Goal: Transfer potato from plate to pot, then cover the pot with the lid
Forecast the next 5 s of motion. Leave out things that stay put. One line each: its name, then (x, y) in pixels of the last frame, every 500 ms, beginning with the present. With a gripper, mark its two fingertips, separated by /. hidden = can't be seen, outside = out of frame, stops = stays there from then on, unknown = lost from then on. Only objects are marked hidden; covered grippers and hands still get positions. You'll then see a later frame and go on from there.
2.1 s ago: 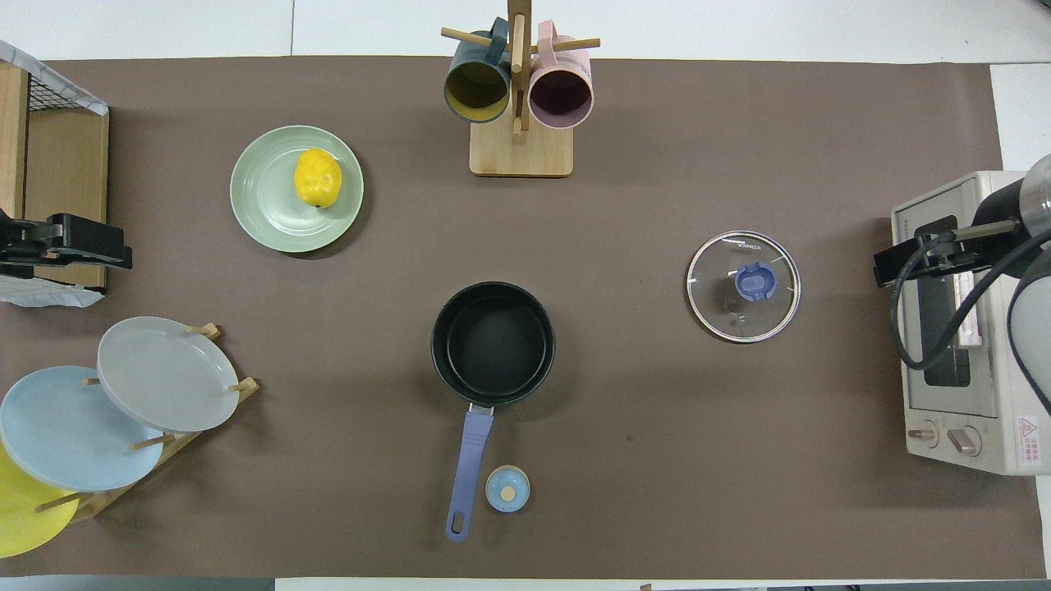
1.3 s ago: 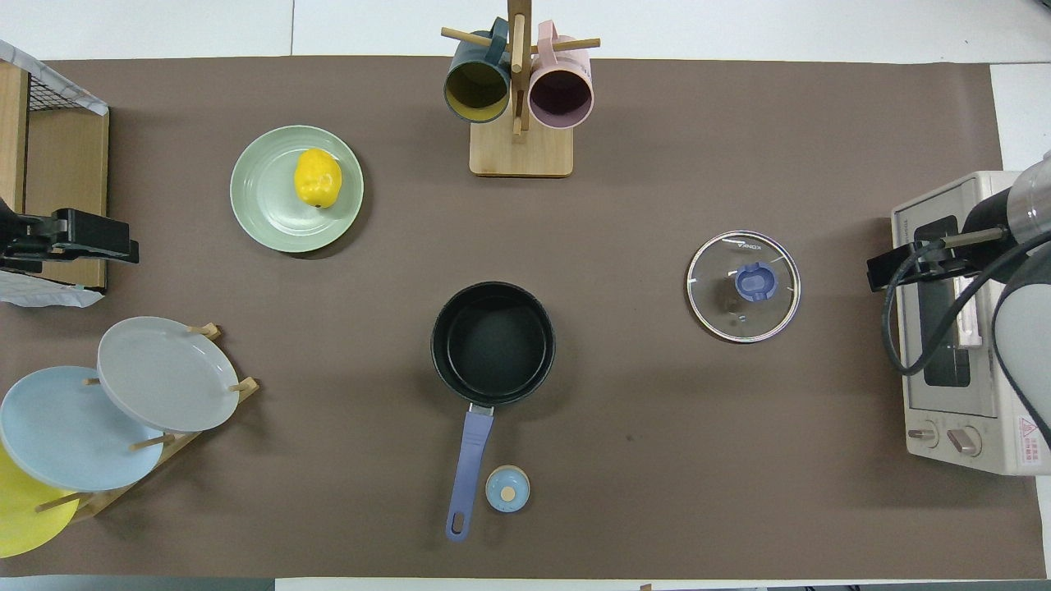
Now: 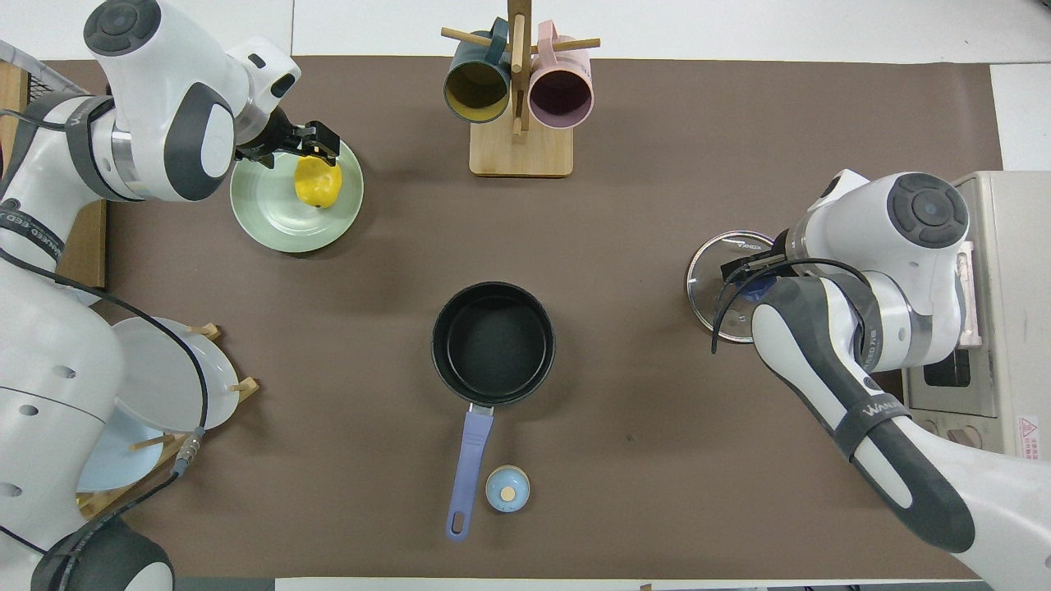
yellow potato: (317, 177) (317, 177) (307, 170) (355, 214) (465, 313) (486, 341) hidden (493, 341) (493, 341) (493, 341) hidden
glass lid with blue knob: (742, 286) (742, 286) (739, 287) (757, 285) (796, 277) (832, 284) (827, 285) (826, 283) (715, 287) (546, 320) (485, 344)
robot's left gripper: (329, 156)/(273, 160) (331, 168)/(284, 171) (323, 156)/(286, 159) (366, 194)/(318, 202) (485, 293)/(443, 301) (505, 329)/(466, 335) (509, 331)/(472, 337) (512, 328)/(460, 335) (380, 249)/(302, 258) (165, 228)/(78, 230) (136, 232)/(48, 236)
robot's right gripper: (781, 262)/(724, 275) (775, 264)/(719, 277) (764, 271)/(727, 281) (774, 267)/(734, 278) (833, 254)/(784, 267) (882, 256)/(827, 272) (867, 257)/(812, 274) (867, 256)/(812, 273) (753, 262)/(700, 277) (574, 303)/(525, 310) (502, 336)/(457, 343)

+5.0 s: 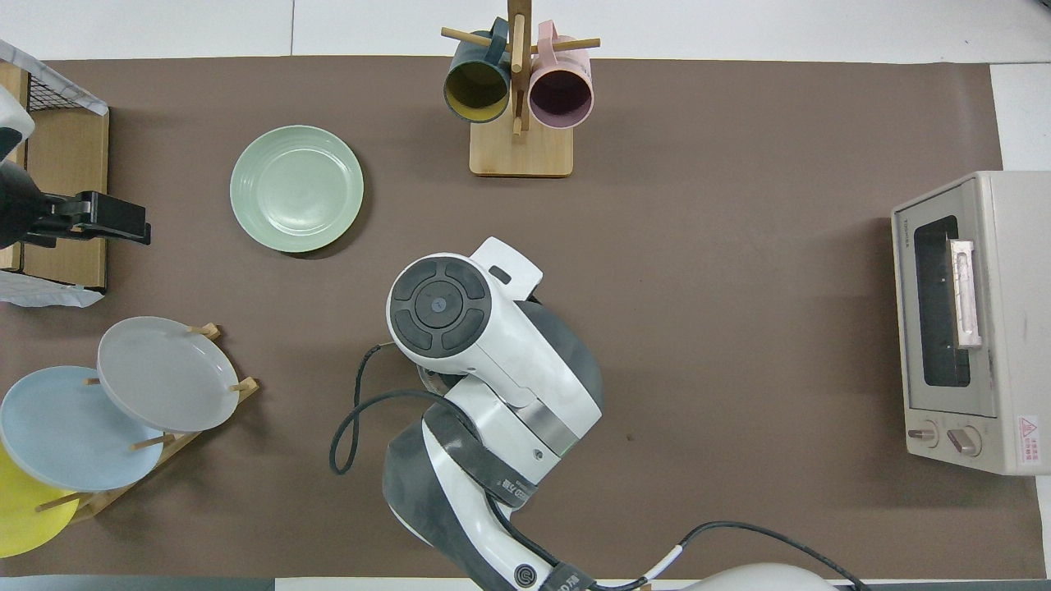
robot's left gripper: (136, 233)/(47, 237) (119, 248)/(27, 253) (123, 243)/(30, 247) (126, 250)/(33, 253) (133, 255)/(42, 259) (129, 255)/(38, 259) (129, 255)/(37, 259) (128, 256)/(37, 260) (123, 257)/(31, 262) (118, 257)/(26, 263) (86, 263)/outside
robot's right gripper: (502, 336)/(457, 343) (510, 331)/(465, 337) (515, 329)/(471, 336) (515, 329)/(471, 336) (516, 330)/(472, 335) (516, 330)/(472, 334) (515, 331)/(471, 335) (527, 327)/(462, 334) (558, 295)/(486, 297) (751, 231)/(665, 232) (914, 234)/(820, 245)

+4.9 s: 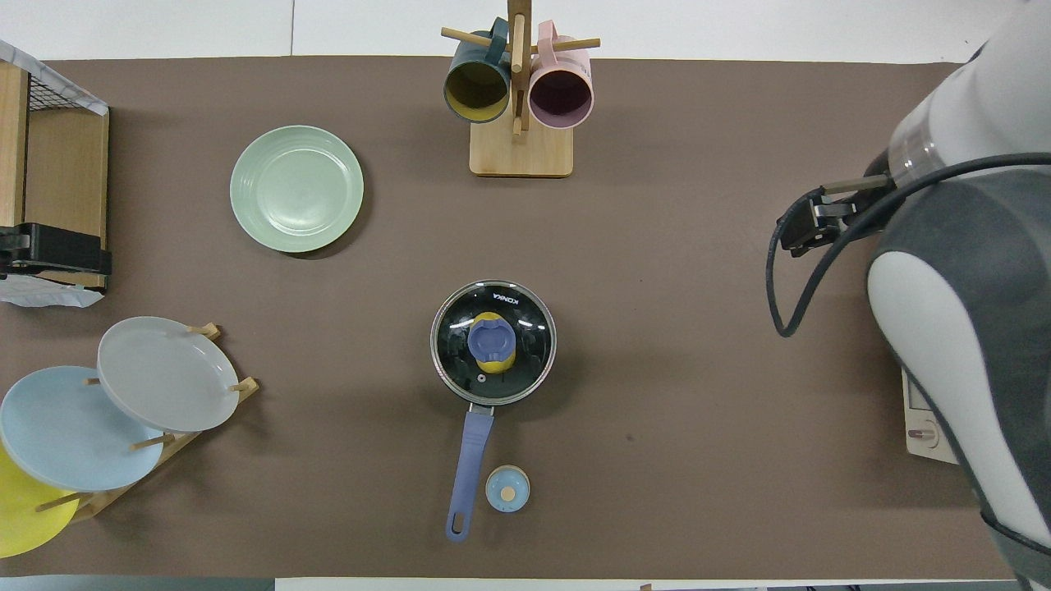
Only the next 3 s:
robot's left gripper: (98, 260)/(1, 266) (72, 279)/outside (111, 293)/(15, 297) (114, 298)/(19, 302) (115, 308)/(20, 312) stops
robot's right gripper: (890, 234)/(797, 245) (933, 257)/(838, 267) (965, 265)/(870, 270) (999, 257)/(903, 258) (1009, 254)/(913, 253) (1017, 253)/(921, 251) (1015, 257)/(922, 256)

